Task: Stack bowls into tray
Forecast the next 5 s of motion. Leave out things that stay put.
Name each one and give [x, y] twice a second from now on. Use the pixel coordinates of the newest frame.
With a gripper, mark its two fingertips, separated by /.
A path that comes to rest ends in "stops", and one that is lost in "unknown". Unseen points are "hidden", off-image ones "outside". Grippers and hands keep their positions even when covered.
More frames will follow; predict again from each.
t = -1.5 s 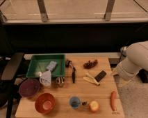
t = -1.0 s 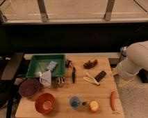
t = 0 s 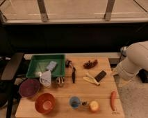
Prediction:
robot's right gripper: [120, 87]/[110, 75] [120, 87]/[110, 75] [117, 84]/[107, 73] [101, 82]/[89, 73] [93, 83]/[81, 76] [92, 83]/[80, 76] [79, 80]/[66, 75] [70, 86]/[57, 87] [65, 91]/[52, 94] [65, 93]/[53, 94] [61, 99]/[49, 103]

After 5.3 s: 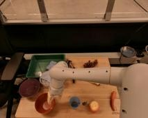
red bowl: [45, 103] [46, 104] [48, 104] [47, 98] [43, 90] [37, 85] [31, 84] [28, 85] [27, 86] [31, 88] [34, 89]
purple bowl: [30, 88] [30, 88] [30, 88] [30, 88] [30, 88] [30, 88] [30, 88] [29, 88] [29, 88] [31, 89] [33, 89]
pale blue face mask: [46, 78] [46, 78] [46, 78] [46, 78] [46, 78] [45, 78] [45, 78] [45, 78] [45, 78] [46, 78] [49, 78]
robot's right gripper: [59, 102]/[48, 105] [59, 105]/[49, 108] [57, 103]/[56, 103] [57, 98]/[56, 98] [56, 88]/[55, 88] [47, 85]/[46, 85] [43, 83]/[42, 83] [37, 84]/[36, 84] [40, 85]/[33, 85] [46, 85]/[29, 85] [47, 85]/[30, 85]

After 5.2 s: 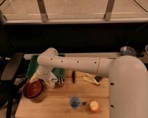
red bowl: [34, 89] [34, 89] [34, 89] [34, 89] [33, 89] [33, 88] [28, 87] [21, 82] [26, 74] [34, 68] [42, 64]
purple bowl: [33, 89] [33, 89] [33, 89] [33, 89] [33, 89] [33, 89] [28, 88] [21, 84] [27, 76] [35, 70] [42, 65]
pale blue face mask: [51, 78] [51, 78] [51, 78] [51, 78] [51, 78] [50, 78] [47, 79] stops
white cup: [50, 83] [50, 83] [50, 83] [50, 83] [50, 83] [50, 83] [48, 84] stops
robot's right gripper: [48, 86]/[31, 84] [48, 86]/[31, 84] [47, 92]/[29, 90] [49, 94]/[33, 90] [48, 93]/[33, 89] [43, 92]/[37, 91] [38, 91]/[37, 91] [31, 86]/[29, 86] [36, 73]/[35, 73] [47, 65]/[46, 65] [51, 67]/[50, 67]

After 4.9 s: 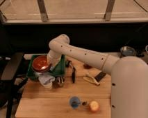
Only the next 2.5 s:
red bowl: [41, 64] [42, 65] [43, 64] [43, 61] [42, 59] [38, 59]
purple bowl: [42, 65] [43, 66] [43, 65] [44, 63] [42, 61] [39, 61]
robot's right gripper: [51, 66]/[50, 66] [51, 68]/[50, 67] [51, 67]/[50, 67] [53, 63]/[52, 63] [49, 63]/[48, 62] [48, 63]/[44, 62]

